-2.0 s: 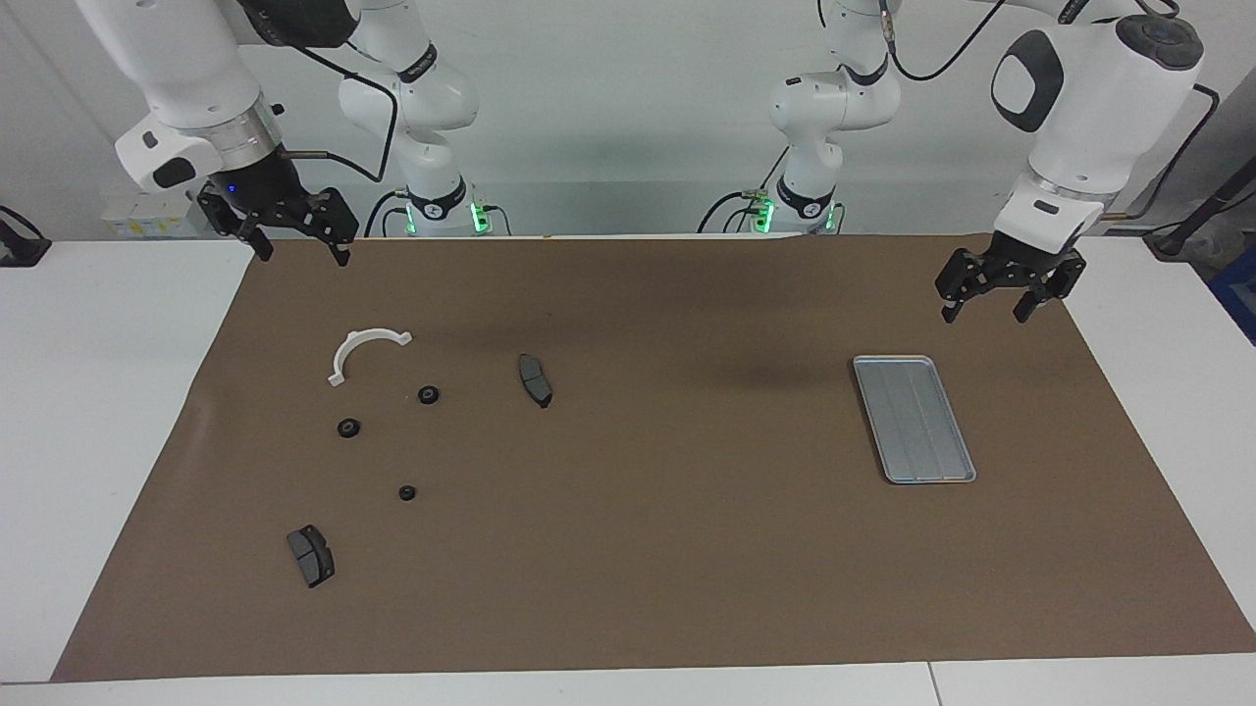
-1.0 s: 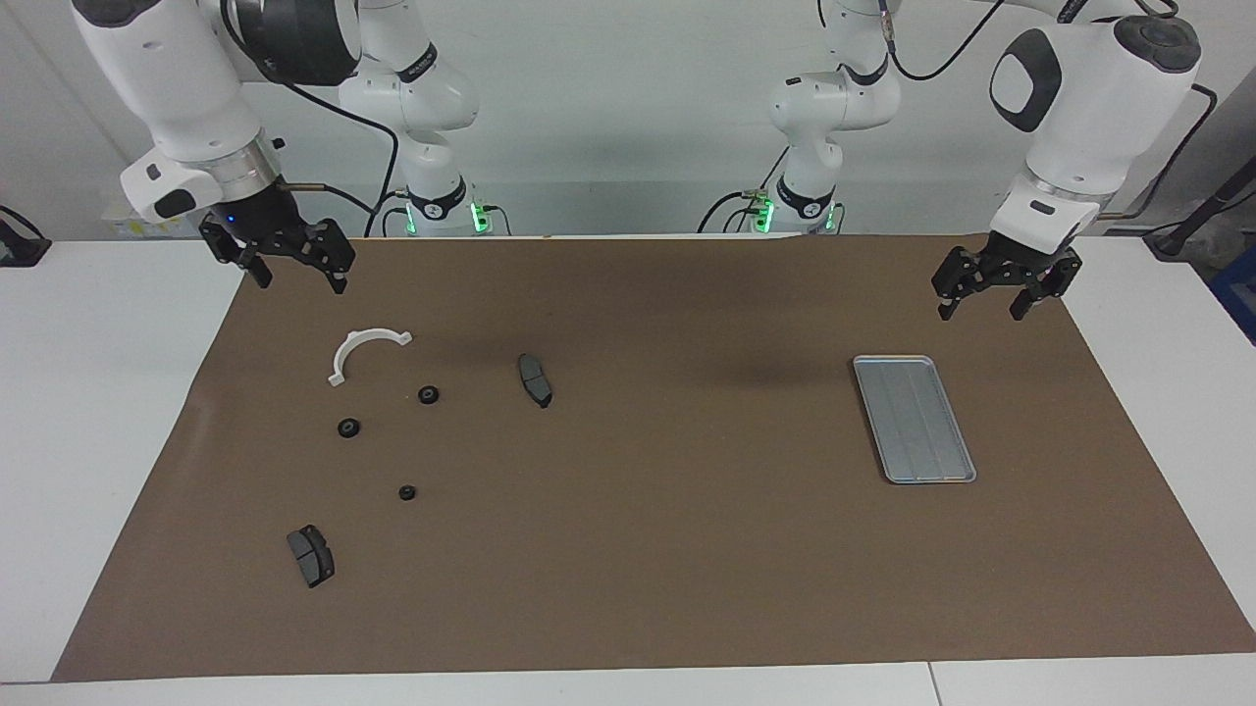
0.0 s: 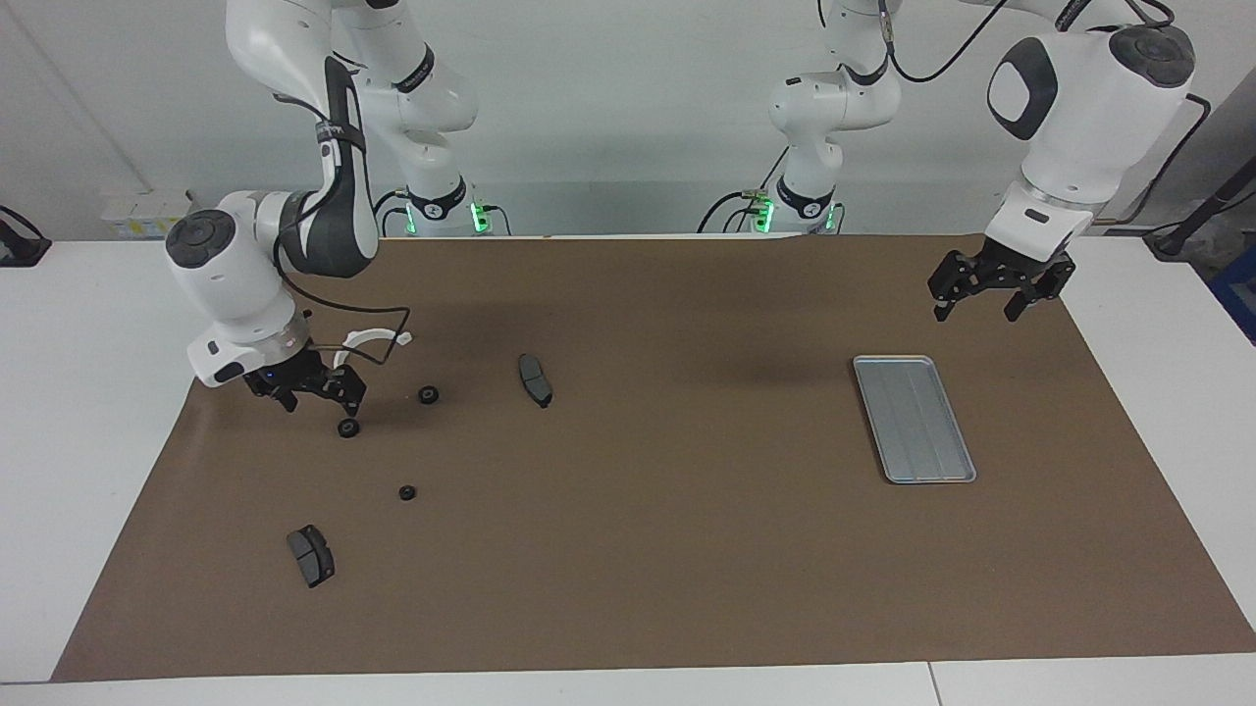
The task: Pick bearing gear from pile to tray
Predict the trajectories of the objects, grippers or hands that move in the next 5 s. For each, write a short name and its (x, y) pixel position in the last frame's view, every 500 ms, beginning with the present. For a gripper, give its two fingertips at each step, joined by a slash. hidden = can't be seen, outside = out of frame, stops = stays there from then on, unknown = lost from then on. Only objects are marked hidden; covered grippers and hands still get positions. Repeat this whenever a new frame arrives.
black bearing gear: (347, 428) (347, 428) (347, 428) (347, 428) (353, 429) (400, 426) (498, 422) (610, 422) (669, 422) (685, 411) (687, 406)
robot's right gripper: (293, 406)/(350, 410) (310, 429)/(364, 433) (325, 431)/(371, 435) (339, 435)/(362, 436) (343, 433)/(363, 435) (389, 428)/(409, 431) (486, 423)/(505, 427) (596, 421)/(615, 427) (656, 423)/(674, 430) (679, 406)/(697, 413) (667, 401)/(706, 415)

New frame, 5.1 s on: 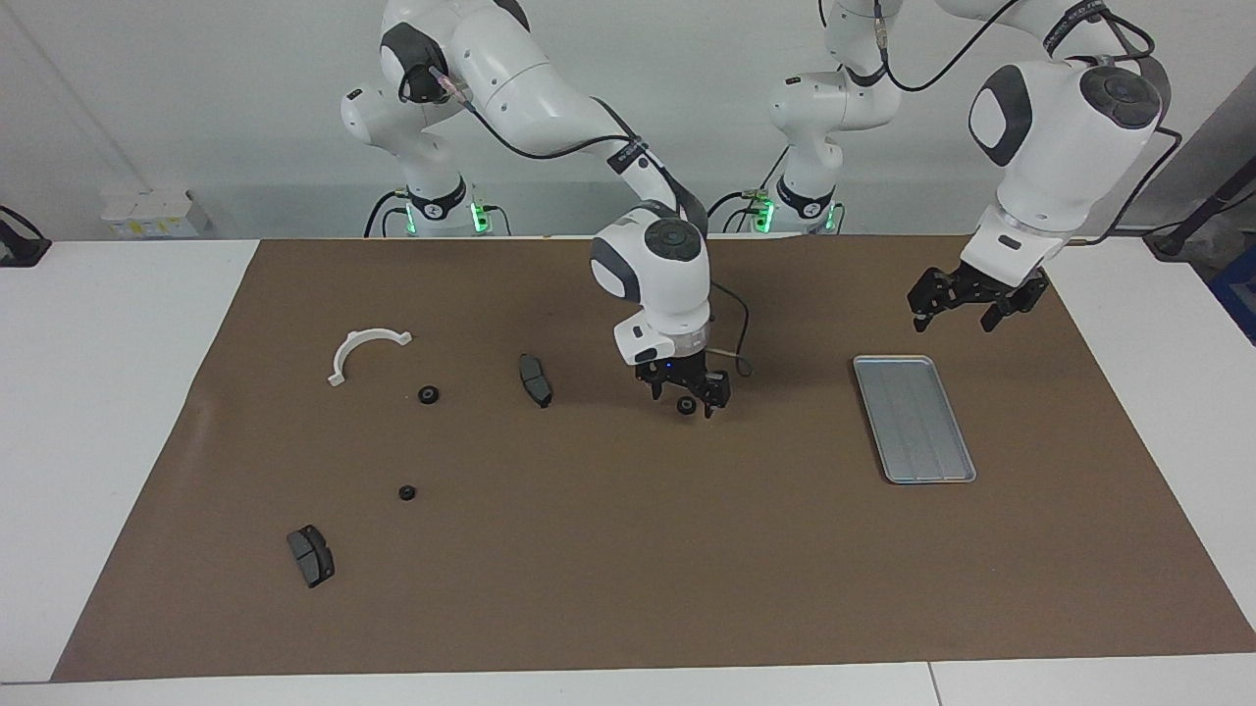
black bearing gear: (687, 406) (687, 406) (687, 406) (687, 406) (687, 406) (687, 406) (687, 406) (688, 406) (698, 410) (760, 423) (844, 418)
black bearing gear: (428, 394) (428, 394) (428, 394) (428, 394) (428, 394) (428, 394) (429, 395) (436, 397) (452, 404) (518, 416) (620, 417)
robot's left gripper: (926, 326)/(989, 324) (861, 371)/(920, 365) (755, 407)/(810, 399) (681, 420)/(734, 414) (667, 415)/(718, 411) (671, 414)/(712, 411) (675, 412)/(704, 410) (679, 412)/(699, 410) (685, 416)/(704, 414) (754, 429)/(773, 426) (844, 423)/(864, 422)
robot's right gripper: (660, 399)/(707, 415) (570, 393)/(620, 411) (462, 371)/(514, 383) (410, 380)/(462, 384) (404, 384)/(455, 388) (409, 396)/(456, 399) (415, 395)/(453, 398) (426, 397)/(445, 398) (438, 405)/(457, 407) (504, 416)/(523, 420) (629, 417)/(647, 422)

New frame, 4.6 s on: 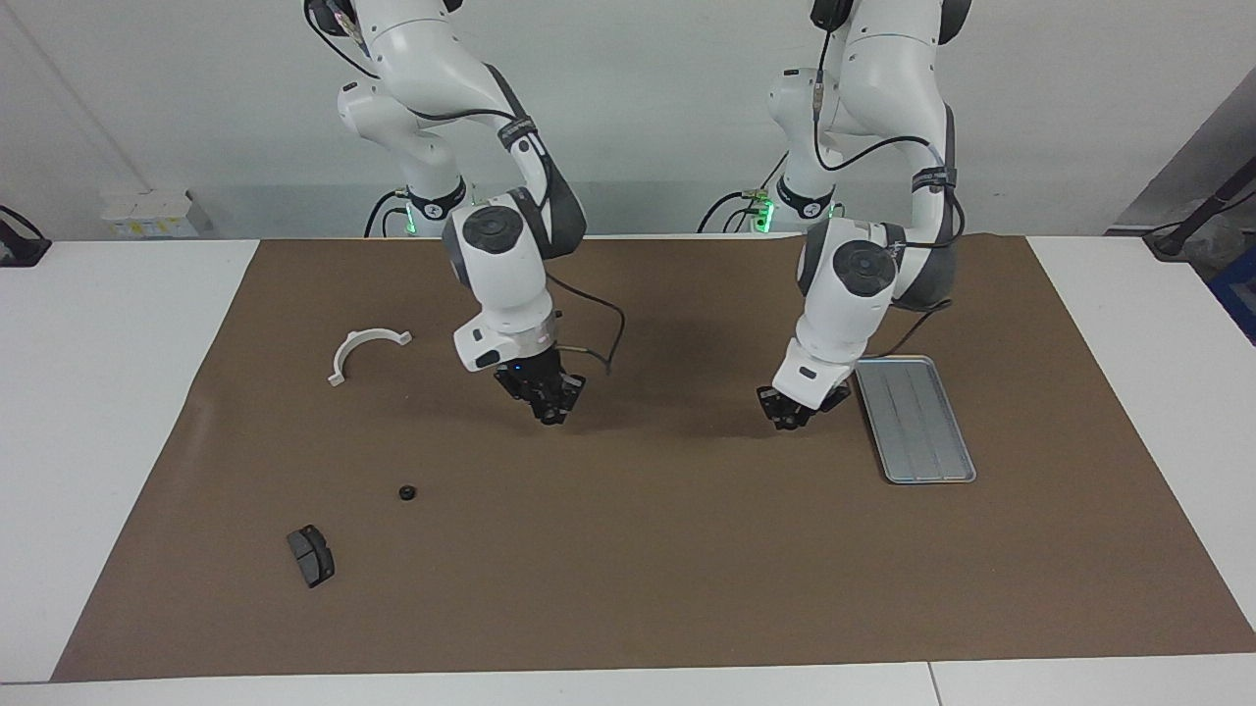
black bearing gear: (785, 422) (869, 416) (900, 406) stops
black bearing gear: (549, 416) (649, 418) (665, 416) stops
small black bearing gear: (406, 492) (406, 492) (406, 492) (406, 492) (406, 492) (406, 492) (406, 492) (406, 492) (407, 493) (413, 494) (464, 481)
robot's left gripper: (781, 427)/(800, 424) (866, 421)/(887, 422) (897, 409)/(918, 412) (888, 403)/(933, 409) (863, 407)/(909, 411) (762, 414)/(807, 411) (678, 426)/(719, 421) (635, 419)/(674, 415) (643, 424)/(678, 419) (648, 427)/(677, 423) (656, 426)/(675, 423)
robot's right gripper: (540, 416)/(559, 420) (647, 418)/(665, 423) (657, 417)/(675, 422) (639, 413)/(680, 425) (528, 434)/(582, 450) (419, 460)/(473, 476) (377, 481)/(429, 497) (388, 489)/(430, 501) (393, 494)/(419, 501) (404, 498)/(417, 502) (446, 483)/(460, 487)

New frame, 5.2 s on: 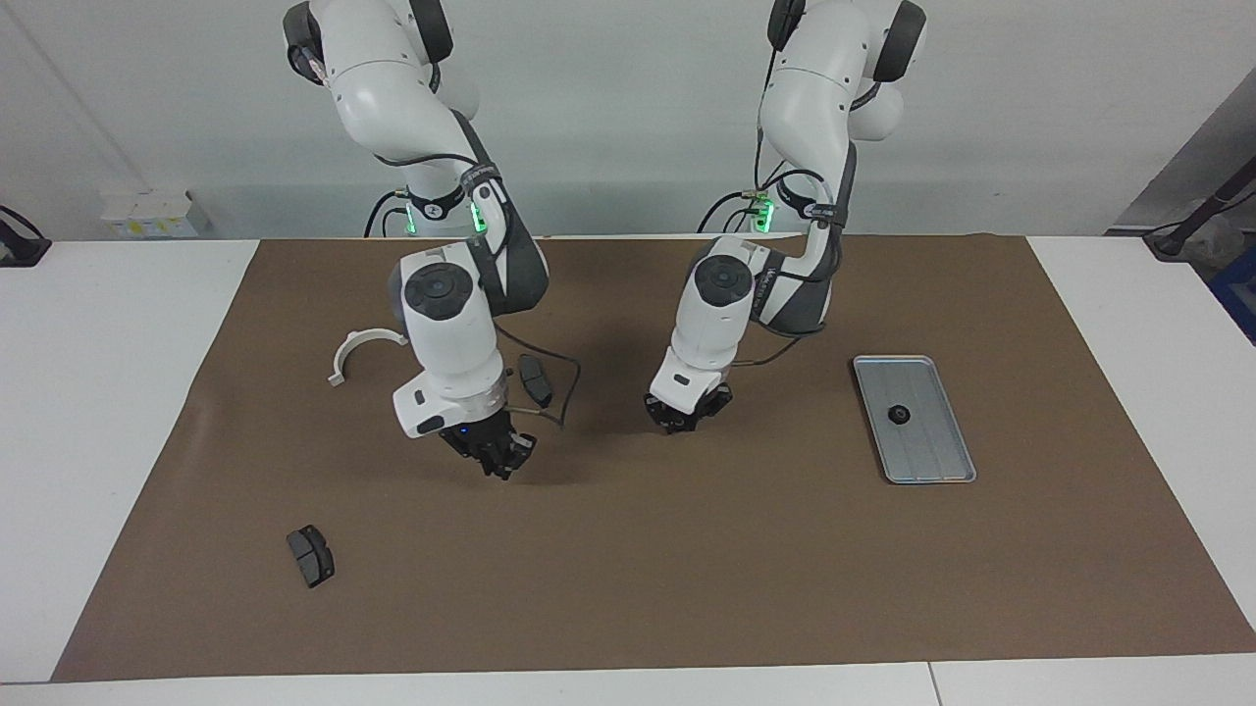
black bearing gear: (677, 424) (759, 423) (864, 407) (940, 394) (928, 400) stops
small black bearing gear: (499, 471) (606, 428) (658, 408) stops
robot's left gripper: (669, 432)/(688, 429) (753, 431)/(773, 428) (866, 412)/(886, 415) (938, 399)/(958, 404) (928, 395)/(954, 403) (899, 392)/(951, 403) (784, 397)/(830, 398) (680, 415)/(718, 410) (656, 424)/(692, 420) (651, 417)/(683, 414) (649, 413)/(676, 410)
robot's right gripper: (489, 472)/(503, 476) (599, 431)/(613, 435) (656, 410)/(668, 412) (654, 406)/(683, 410) (594, 418)/(648, 430) (450, 398)/(508, 412) (341, 333)/(407, 344) (294, 274)/(366, 281) (297, 259)/(369, 265) stops

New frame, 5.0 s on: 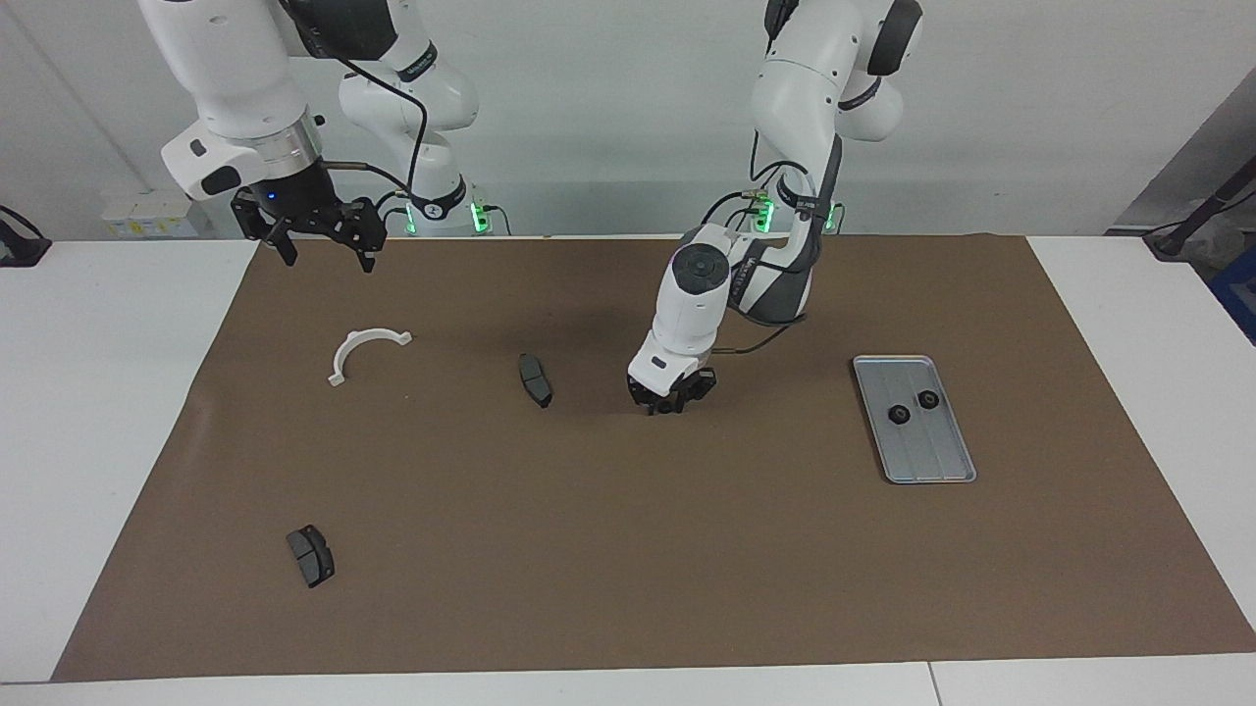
small black bearing gear: (665, 408) (665, 408) (674, 411) (719, 421) (812, 414) (890, 406) (907, 391) stops
robot's left gripper: (649, 413)/(677, 411) (654, 412)/(672, 411) (660, 414)/(673, 413) (714, 428)/(727, 426) (810, 418)/(824, 417) (889, 410)/(903, 412) (910, 395)/(923, 399) (895, 385)/(928, 394) (935, 369)/(995, 383) (956, 321)/(1019, 326) (967, 272)/(1033, 279)

